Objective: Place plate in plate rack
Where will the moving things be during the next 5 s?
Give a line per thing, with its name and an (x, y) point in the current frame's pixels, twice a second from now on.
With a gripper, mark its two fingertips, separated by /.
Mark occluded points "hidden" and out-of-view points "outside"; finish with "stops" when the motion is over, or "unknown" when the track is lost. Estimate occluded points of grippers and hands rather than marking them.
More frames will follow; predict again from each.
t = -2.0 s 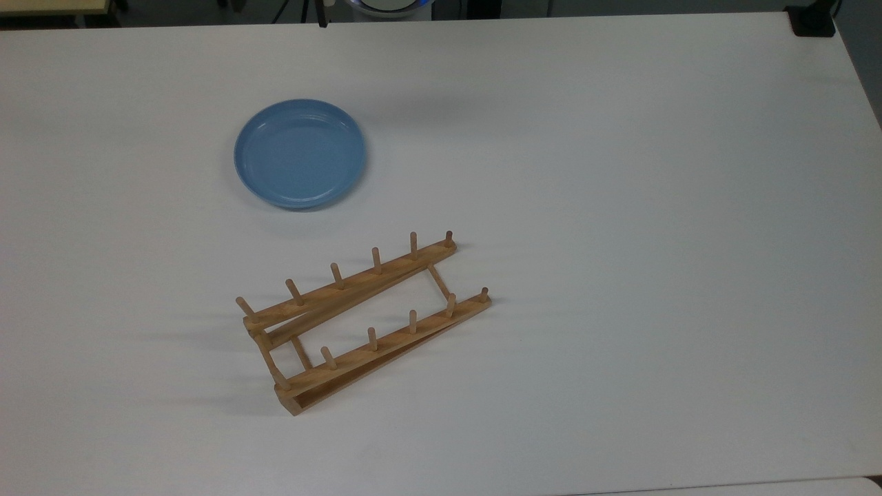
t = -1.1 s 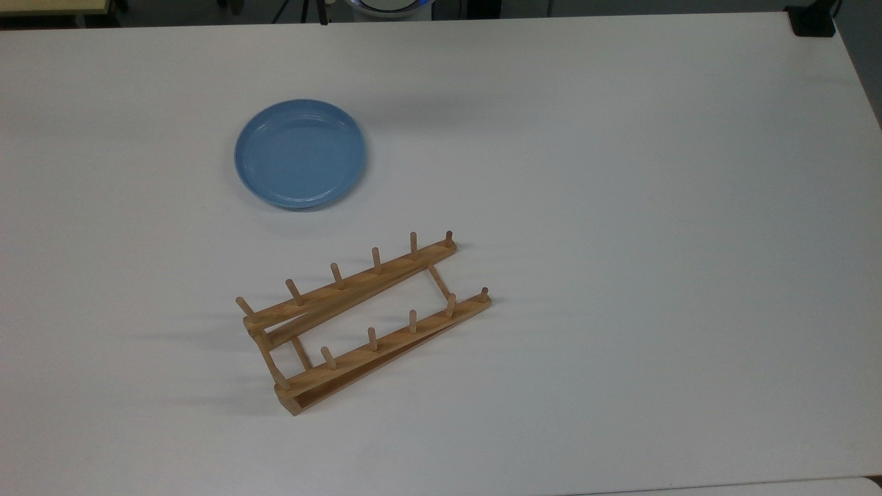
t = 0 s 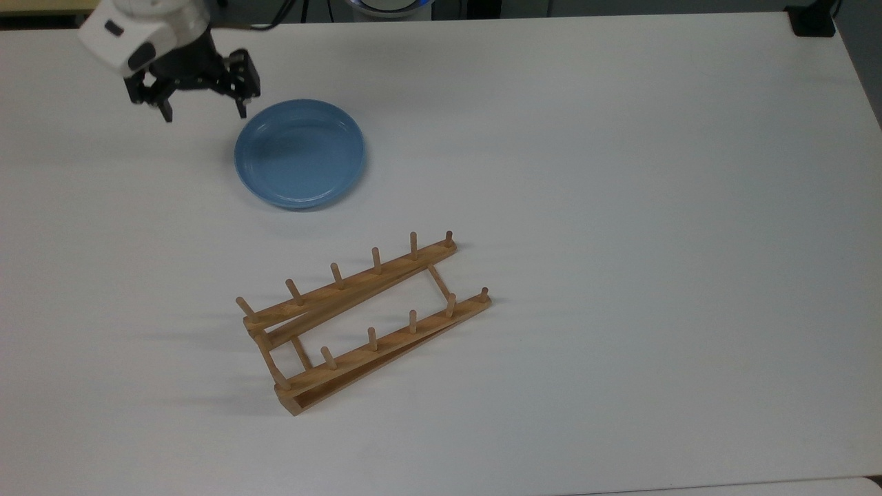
blue plate: (299, 154) (299, 154) (300, 154) (311, 157) (321, 183) stops
gripper: (176, 122)/(243, 119) (188, 168)/(247, 166) (209, 176)/(252, 178) (250, 187)/(279, 189) (261, 185)/(273, 187) (255, 152)/(255, 152) (260, 152)/(271, 152) (246, 172)/(294, 176) (256, 176)/(281, 180) (267, 179)/(275, 181) (263, 177)/(270, 179)

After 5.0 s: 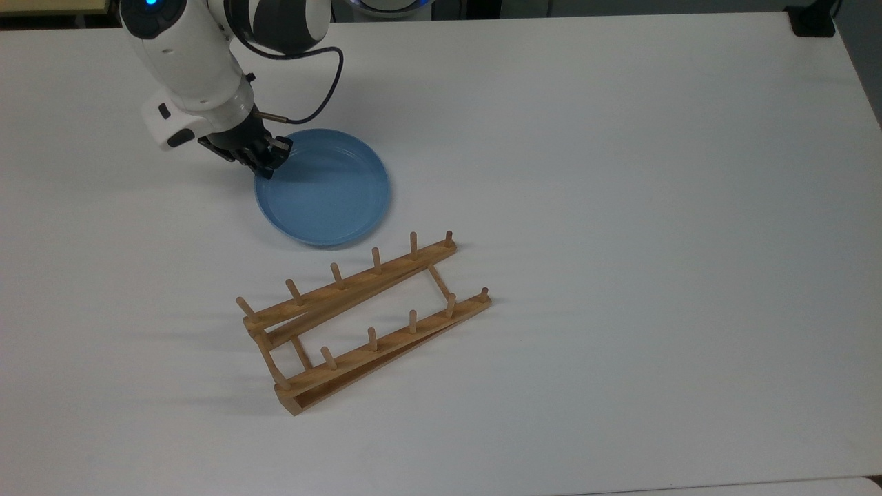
blue plate: (322, 187) (312, 190) (293, 188) (316, 180) (348, 206) (378, 244) (409, 270) stops
gripper: (263, 177)/(270, 179) (250, 174)/(254, 174) (221, 168)/(225, 169) (226, 143)/(231, 143) (272, 146)/(277, 148) (317, 186)/(321, 189) (354, 212)/(358, 215) (357, 221)/(361, 224) (337, 210)/(374, 233) (332, 187)/(398, 229) (353, 138)/(419, 179)

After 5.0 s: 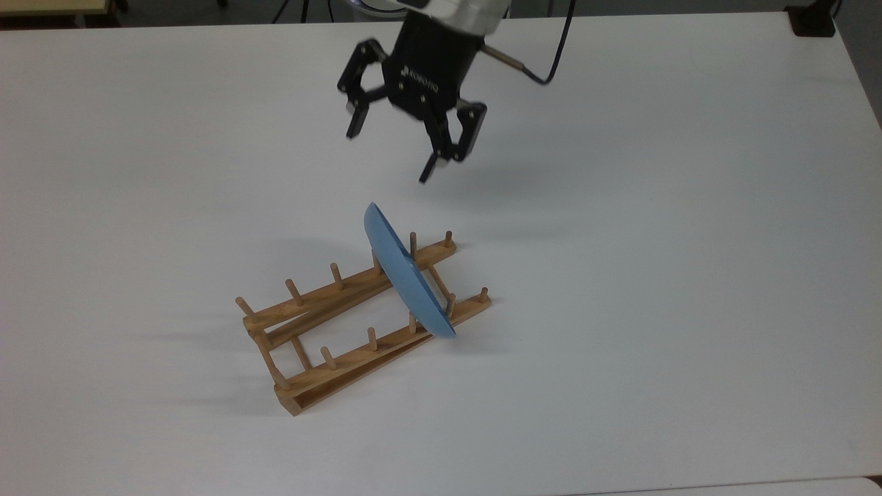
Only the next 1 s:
gripper: (353, 141)/(419, 183) (370, 40)/(427, 82) (322, 6)/(392, 33)

